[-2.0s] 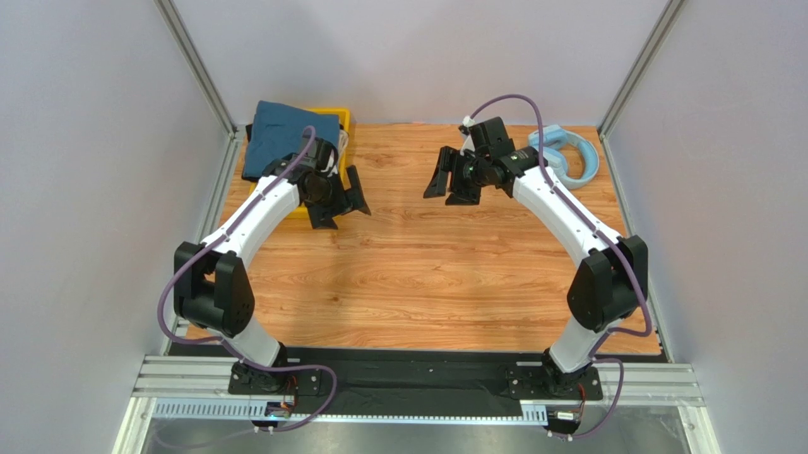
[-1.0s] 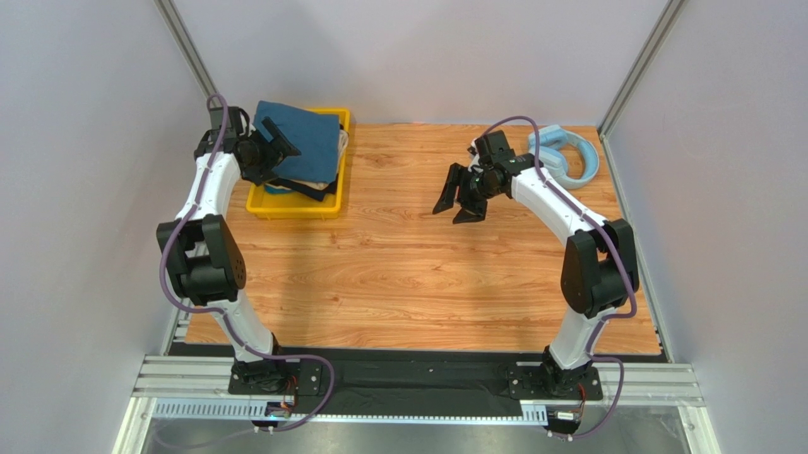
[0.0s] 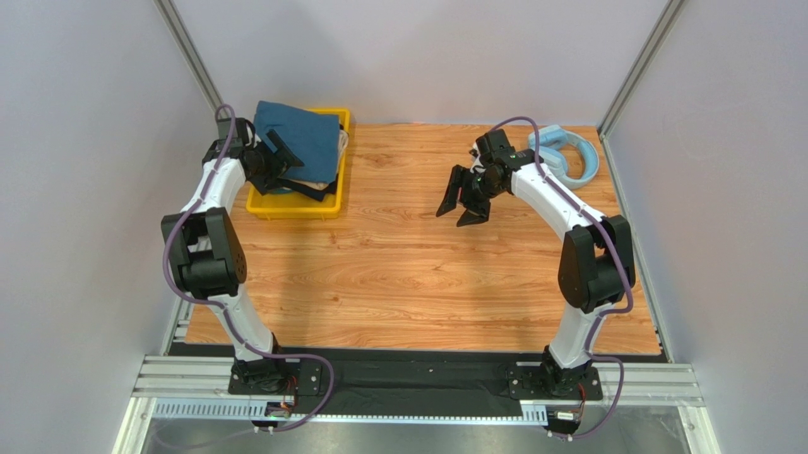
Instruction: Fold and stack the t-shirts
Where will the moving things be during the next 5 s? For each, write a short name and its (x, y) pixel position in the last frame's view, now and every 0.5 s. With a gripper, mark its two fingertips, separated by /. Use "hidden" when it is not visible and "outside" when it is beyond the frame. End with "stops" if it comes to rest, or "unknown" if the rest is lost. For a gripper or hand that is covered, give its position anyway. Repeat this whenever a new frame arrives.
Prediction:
blue t-shirt: (294, 144) (294, 144) (297, 135) (298, 123) (322, 126) (391, 141) (425, 248) (422, 257) (424, 257) (461, 193) (436, 233)
robot's left gripper: (283, 184)/(302, 165) (284, 174)/(294, 165) (288, 164)/(288, 164) (287, 100)/(287, 100) (293, 95)/(293, 95) (367, 119)/(367, 119) (397, 272)/(397, 272) (388, 266)/(403, 260) (373, 274)/(390, 269) (365, 263)/(381, 258) (317, 216)/(335, 211)
robot's right gripper: (439, 215)/(457, 223) (444, 214)/(463, 223) (444, 214)/(463, 224) (443, 225)/(461, 235) (445, 232)/(463, 241) (454, 225)/(471, 237) (476, 207)/(494, 222) (463, 236)/(483, 249) (470, 250)/(470, 250) (471, 167)/(471, 167) (416, 215)/(416, 215)

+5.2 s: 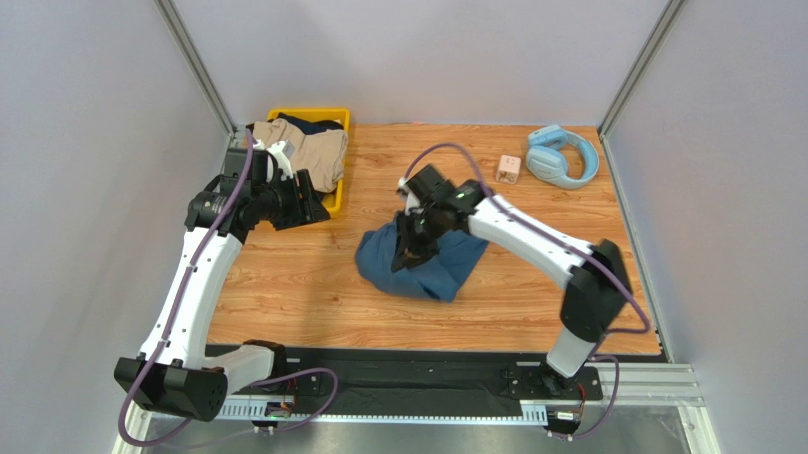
blue t-shirt: (420, 259) (418, 261) (418, 261) (418, 261) (418, 261) (429, 243) (446, 216) (467, 181) (469, 218) (480, 273) (480, 294)
robot's left gripper: (310, 220)/(329, 215) (306, 249)/(325, 246) (314, 260)/(332, 256) (319, 258)/(336, 253) (326, 250)/(342, 245) (327, 248)/(343, 242) (329, 243)/(344, 238) (327, 247)/(342, 242) (329, 261)/(344, 255) (359, 255)/(375, 250) (403, 228)/(418, 225)
robot's right gripper: (394, 270)/(396, 270) (377, 273)/(392, 272) (455, 209)/(474, 211) (470, 214)/(488, 217) (477, 229)/(488, 230) (473, 228)/(473, 228) (475, 150)/(475, 150) (492, 102)/(492, 102) (526, 96)/(526, 96) (567, 235)/(567, 235) (570, 255)/(570, 255)

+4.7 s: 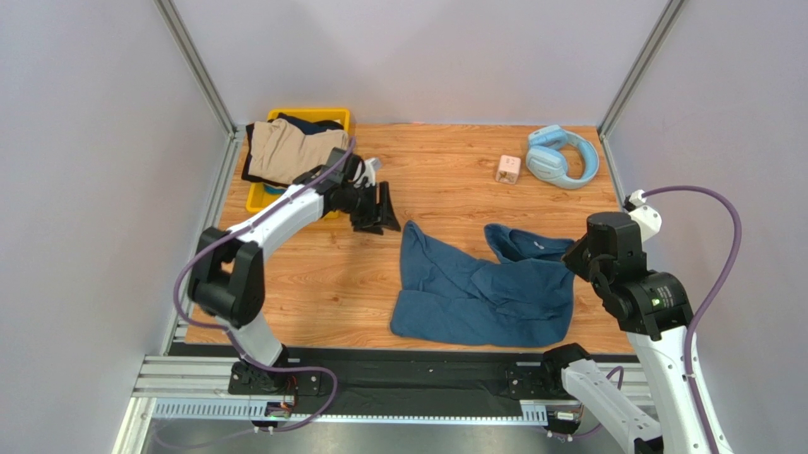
blue t-shirt: (482, 291) (479, 296) (478, 299) (478, 299) (474, 298) (445, 279) stops
robot's left gripper: (384, 232)/(400, 229) (405, 240)/(420, 237) (408, 228)/(423, 226) (420, 230)/(420, 230) (407, 233)/(407, 233) (355, 212)/(355, 212) (356, 224)/(356, 224) (354, 235)/(354, 235) (355, 241)/(355, 241) stops
robot's right gripper: (571, 249)/(571, 249) (565, 261)/(565, 261) (563, 271)/(563, 271) (572, 281)/(572, 281) (575, 284)/(575, 284) (587, 267)/(601, 279) (555, 239)/(573, 247) (481, 256)/(499, 261) (452, 285)/(472, 286) (451, 291)/(470, 291) (460, 294)/(461, 294)

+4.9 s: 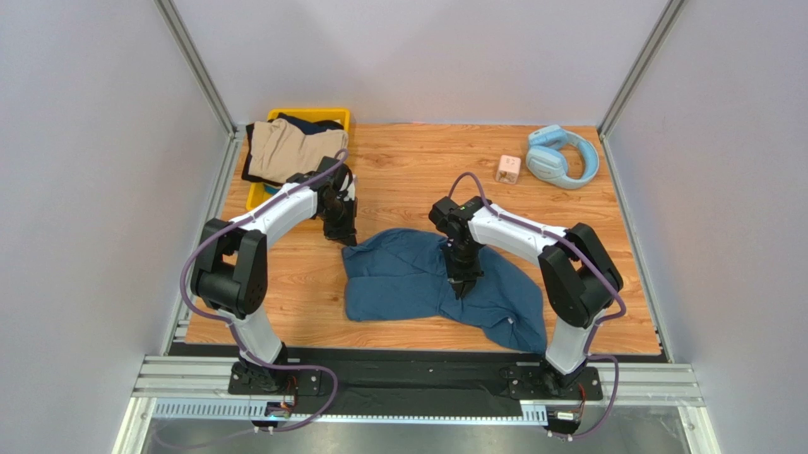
blue t-shirt: (442, 284) (446, 276) (453, 274) stops
robot's left gripper: (356, 246)/(356, 246) (356, 229)/(356, 229) (354, 227)/(354, 227) (354, 225)/(354, 225) (356, 229)/(356, 229) (359, 230)/(359, 230) (358, 235)/(358, 235) stops
robot's right gripper: (459, 297)/(460, 297) (502, 235)/(502, 235) (557, 236)/(558, 236) (559, 219)/(573, 224) (538, 208)/(556, 214) (495, 247)/(513, 251) (515, 242)/(533, 245) (547, 245)/(566, 249) (522, 234)/(541, 238) (505, 247)/(524, 248) (511, 265)/(524, 265)

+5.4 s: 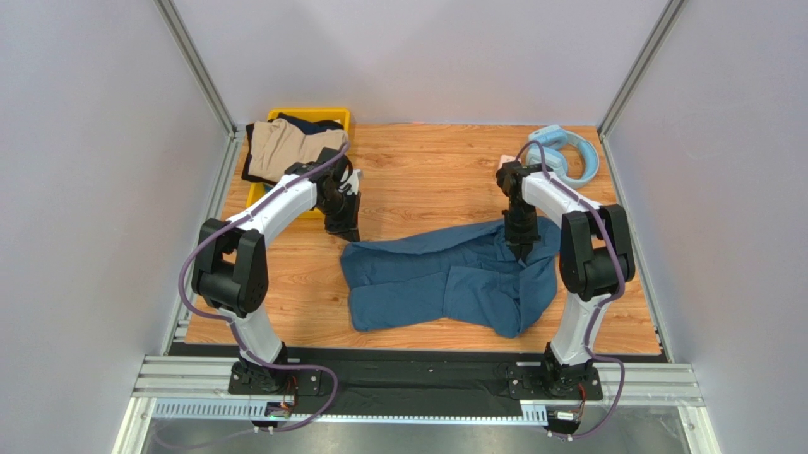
blue t-shirt: (456, 275) (455, 251) (463, 211) (444, 215) (415, 253) (411, 286) (408, 284) stops
robot's left gripper: (359, 242)/(359, 242) (355, 204)/(355, 204) (297, 150)/(297, 150) (239, 146)/(239, 146) (272, 169)/(272, 169) (314, 194)/(314, 194) (317, 181)/(317, 181) (301, 179)/(301, 179) (280, 177)/(284, 177) (312, 213)/(312, 213) (343, 252)/(343, 252)
robot's right gripper: (521, 260)/(521, 260) (532, 194)/(532, 194) (595, 143)/(595, 143) (632, 123)/(632, 123) (564, 133)/(564, 133) (500, 195)/(500, 195) (497, 180)/(497, 180) (484, 170)/(496, 171) (514, 180)/(531, 182) (488, 237)/(500, 238) (496, 258)/(497, 258)

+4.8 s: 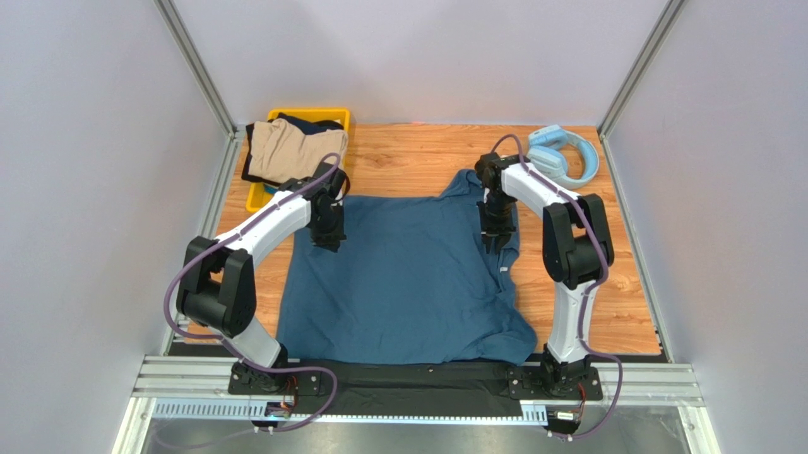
blue t-shirt: (404, 279) (413, 280) (421, 282) (426, 286) stops
robot's left gripper: (336, 249)/(336, 249) (344, 263)/(344, 263) (346, 268)/(346, 268) (345, 280)/(345, 280) (345, 246)/(346, 246) (335, 234)/(336, 234) (329, 249)/(329, 249) (329, 249)/(330, 249) (330, 252)/(330, 252) (333, 257)/(333, 257) (337, 260)/(337, 260)
robot's right gripper: (489, 251)/(496, 251) (507, 262)/(507, 262) (524, 267)/(524, 267) (541, 283)/(541, 283) (537, 188)/(547, 191) (513, 188)/(527, 193) (502, 191)/(516, 197) (501, 195)/(515, 201) (497, 192)/(512, 198) (501, 190)/(517, 192) (498, 203)/(516, 203)

